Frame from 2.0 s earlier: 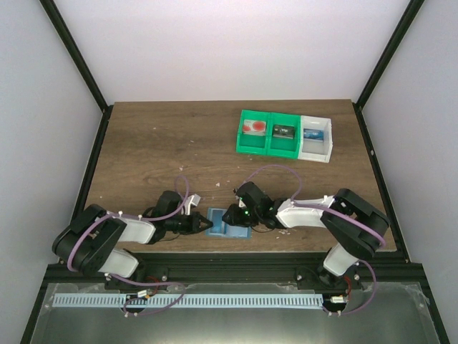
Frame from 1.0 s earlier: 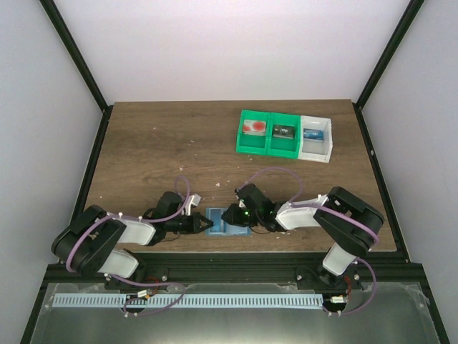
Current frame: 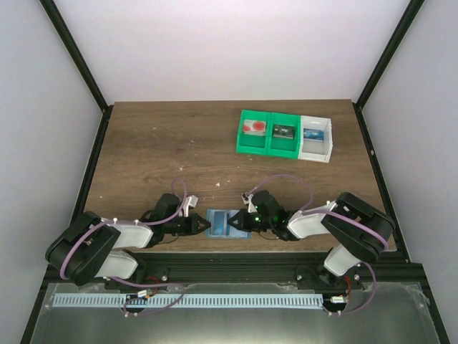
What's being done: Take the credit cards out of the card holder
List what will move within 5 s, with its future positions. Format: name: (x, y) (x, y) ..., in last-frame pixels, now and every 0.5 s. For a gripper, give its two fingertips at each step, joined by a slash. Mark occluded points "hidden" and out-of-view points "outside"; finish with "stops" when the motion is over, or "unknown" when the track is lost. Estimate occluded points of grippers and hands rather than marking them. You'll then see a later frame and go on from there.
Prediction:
blue credit card: (221, 222) (227, 219) (233, 213) (229, 207) (224, 197) (221, 196) (221, 198) (222, 199) (223, 189) (223, 170) (223, 173)
robot's left gripper: (210, 225)/(210, 224) (209, 225)/(210, 225) (209, 204)/(214, 204) (204, 193)/(209, 207) (208, 199)/(210, 216) (214, 202)/(216, 218) (214, 202)/(216, 217) (213, 207)/(213, 207) (217, 189)/(217, 189) (211, 169)/(211, 169) (209, 173)/(209, 173)
robot's right gripper: (229, 222)/(229, 222) (235, 217)/(235, 217) (239, 212)/(239, 212) (235, 204)/(235, 204) (232, 195)/(232, 195) (230, 196)/(230, 196) (228, 199)/(228, 199) (229, 200)/(229, 200) (239, 196)/(241, 198) (249, 193)/(253, 192) (242, 186)/(243, 188)

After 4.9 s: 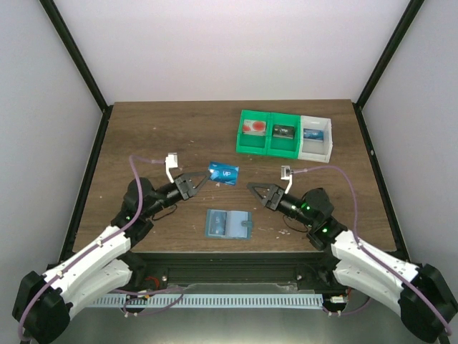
blue credit card: (223, 173) (223, 172) (223, 172) (231, 171) (263, 154) (302, 139) (318, 133) (317, 131) (314, 129) (312, 130) (315, 133)
robot's left gripper: (210, 173)/(210, 173) (209, 172)/(209, 172) (210, 173)/(210, 173) (209, 176)/(211, 172) (198, 169)/(214, 175) (193, 176)/(211, 190) (191, 179)/(210, 195) stops
robot's right gripper: (248, 185)/(251, 186) (240, 185)/(240, 187) (235, 180)/(235, 181) (236, 180)/(236, 180) (271, 160)/(271, 160) (308, 145)/(308, 145) (322, 137)/(322, 137) (322, 132)/(322, 132) (319, 131)/(320, 131) (318, 131)/(318, 132) (317, 128)/(322, 131)

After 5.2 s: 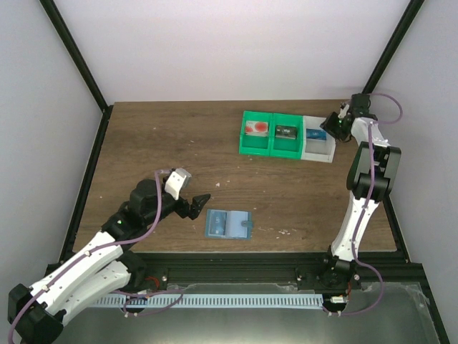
robot's left gripper: (190, 180)/(210, 196) (189, 181)/(210, 195) (191, 189)/(209, 194) (200, 204)/(211, 203) (201, 218)/(210, 215) (205, 219)/(212, 216) (206, 221)/(213, 218) (206, 222)/(214, 219) (209, 224)/(216, 221) (207, 218)/(215, 216) (208, 222)/(216, 219)
robot's right gripper: (321, 126)/(327, 130) (312, 120)/(318, 124) (279, 136)/(286, 139) (249, 182)/(256, 183) (220, 216)/(226, 216) (222, 219)/(227, 219) (225, 222)/(225, 222) stops

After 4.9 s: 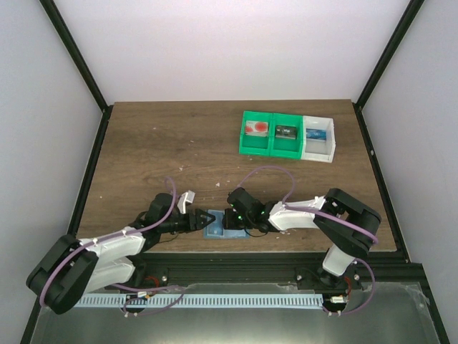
blue credit card: (215, 223) (216, 223) (218, 222) (223, 221) (228, 223) (229, 224) (229, 224) (229, 224) (227, 224) (225, 224) (218, 209)
robot's left gripper: (207, 220)/(215, 218) (210, 222)/(217, 220) (213, 222)/(220, 219) (216, 221)/(223, 219) (222, 215)/(228, 213) (228, 214)/(234, 211) (219, 218)/(226, 216) (216, 223)/(223, 221) (220, 222)/(224, 220) (223, 222)/(223, 222) (214, 218)/(214, 218)
robot's right gripper: (223, 222)/(223, 222) (224, 222)/(224, 222) (223, 222)/(223, 222) (222, 223)/(223, 223) (228, 220)/(230, 220) (237, 214)/(242, 214) (229, 219)/(234, 219) (233, 224)/(237, 224) stops

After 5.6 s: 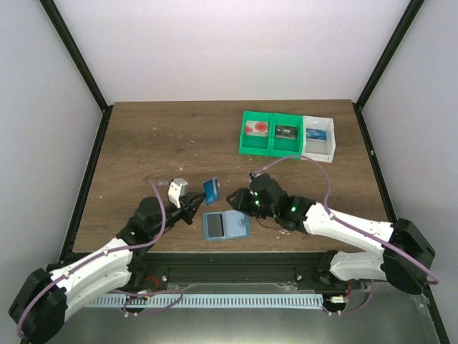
blue credit card: (211, 191) (217, 199) (219, 202) (220, 201) (228, 186) (260, 157) (300, 137) (321, 128) (319, 128) (316, 128) (317, 138)
robot's left gripper: (205, 194)/(205, 194) (213, 200)/(213, 200) (217, 205)/(217, 205) (216, 205)/(217, 206) (204, 193)/(221, 208) (201, 189)/(219, 199) (209, 182)/(225, 194) (207, 185)/(224, 198) stops
robot's right gripper: (228, 198)/(233, 201) (219, 185)/(225, 192) (219, 191)/(224, 196) (223, 198)/(223, 198) (233, 193)/(233, 193) (259, 165)/(259, 165) (309, 131)/(309, 131) (330, 131)/(330, 131) (326, 129)/(326, 129) (324, 128)/(324, 128) (324, 126)/(324, 126)

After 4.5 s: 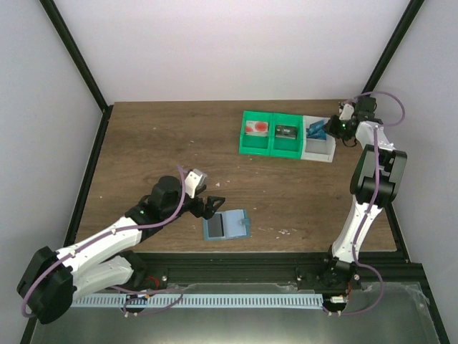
blue credit card: (316, 128) (317, 138) (316, 141) (316, 142) (316, 141) hidden (318, 137) stops
robot's left gripper: (207, 187)/(224, 199) (207, 187)/(225, 199) (208, 188)/(226, 199) (207, 186)/(225, 197) (206, 187)/(225, 197) (206, 186)/(225, 195) (206, 186)/(225, 196) (202, 185)/(223, 191) (207, 201)/(224, 202) (207, 215)/(220, 214) (211, 219)/(212, 219)
robot's right gripper: (323, 128)/(324, 128) (324, 125)/(324, 126) (322, 128)/(323, 129) (313, 140)/(314, 140) (312, 145)/(312, 145) (309, 146)/(309, 146) (315, 140)/(315, 140) (317, 134)/(318, 134) (300, 132)/(304, 133) (248, 183)/(253, 184) (217, 211)/(221, 212)

